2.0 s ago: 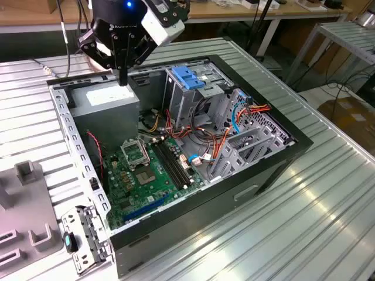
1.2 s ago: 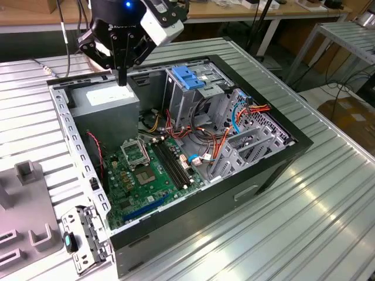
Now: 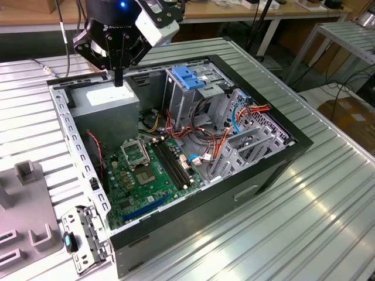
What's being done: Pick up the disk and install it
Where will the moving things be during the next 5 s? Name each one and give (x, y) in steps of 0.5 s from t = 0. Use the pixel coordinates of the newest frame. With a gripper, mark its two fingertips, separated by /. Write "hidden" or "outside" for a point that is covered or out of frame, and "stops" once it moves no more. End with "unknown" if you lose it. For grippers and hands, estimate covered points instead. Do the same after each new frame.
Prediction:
gripper: (120, 85)/(120, 85) (119, 85)/(119, 85) (118, 85)/(118, 86) (117, 86)/(117, 86) (116, 86)/(116, 86) (114, 87)/(113, 87) (112, 87)/(112, 87) (111, 88)/(111, 88) (110, 88)/(110, 88) (108, 88)/(108, 89) (106, 89)/(106, 89)

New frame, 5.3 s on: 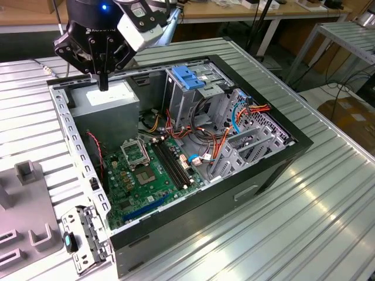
gripper: (105, 89)/(105, 89) (104, 90)/(104, 90) (103, 90)/(102, 90) (100, 91)/(100, 91) (98, 91)/(98, 91) (96, 92)/(96, 92) (95, 93)/(94, 93) (93, 93)/(93, 93) stops

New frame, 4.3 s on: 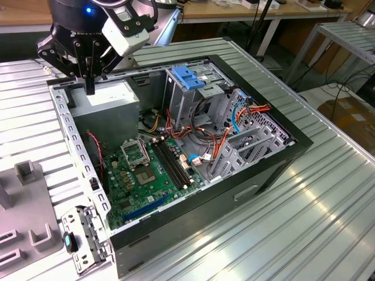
gripper: (92, 93)/(92, 93) (92, 94)/(91, 94) (91, 94)/(90, 94) (90, 94)/(89, 94) (89, 95)/(88, 95) (88, 95)/(87, 95) (87, 95)/(86, 95) (86, 95)/(85, 95) (84, 96)/(84, 96) (83, 96)/(82, 96) (80, 97)/(80, 97)

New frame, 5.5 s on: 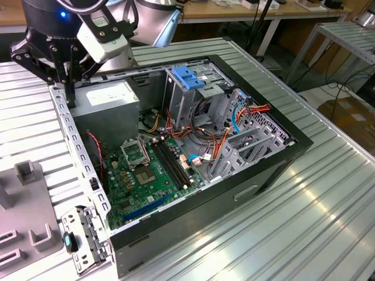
gripper: (74, 99)/(73, 99) (69, 100)/(69, 100) (64, 102)/(64, 102) (61, 103)/(61, 103) (57, 104)/(56, 104) (53, 106)/(53, 106) (49, 107)/(49, 107) (46, 108)/(45, 108) (42, 109)/(42, 110) (28, 114)/(27, 114) (12, 118)/(11, 118)

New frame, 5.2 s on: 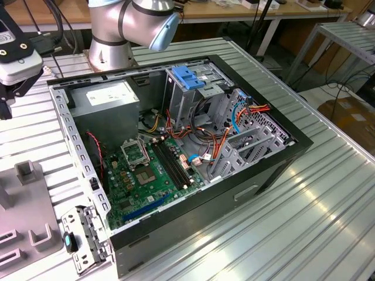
gripper: (10, 118)/(10, 118) (10, 118)/(9, 118) (10, 118)/(9, 118) (8, 119)/(8, 119) outside outside outside outside outside outside outside

